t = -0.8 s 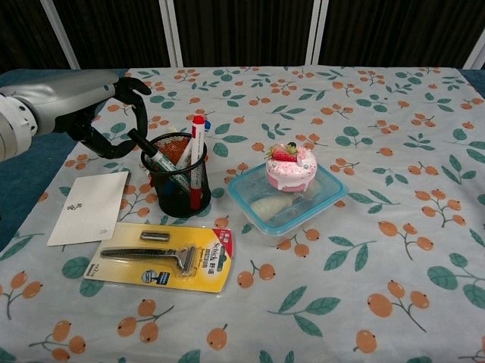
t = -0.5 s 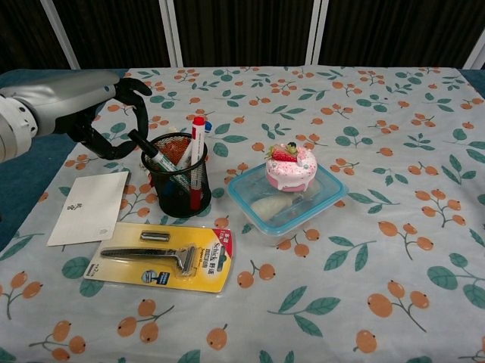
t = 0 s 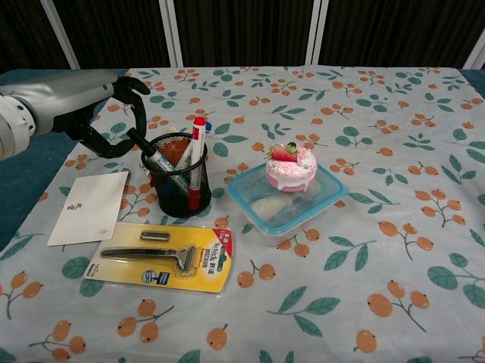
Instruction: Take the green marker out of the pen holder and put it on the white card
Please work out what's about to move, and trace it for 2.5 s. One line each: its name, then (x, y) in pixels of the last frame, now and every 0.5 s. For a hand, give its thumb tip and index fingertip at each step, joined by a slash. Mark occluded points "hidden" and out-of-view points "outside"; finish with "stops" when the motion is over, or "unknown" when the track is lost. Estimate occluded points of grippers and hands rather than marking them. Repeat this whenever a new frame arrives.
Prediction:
green marker with black cap: (158, 162) (157, 158) (132, 124) (70, 90) (63, 152) (102, 207)
five-fingered robot hand: (133, 141)/(141, 135) (133, 134)/(142, 127) (105, 94)/(117, 88) (42, 57)/(56, 52) (28, 111)/(45, 85) (12, 127)/(24, 80)

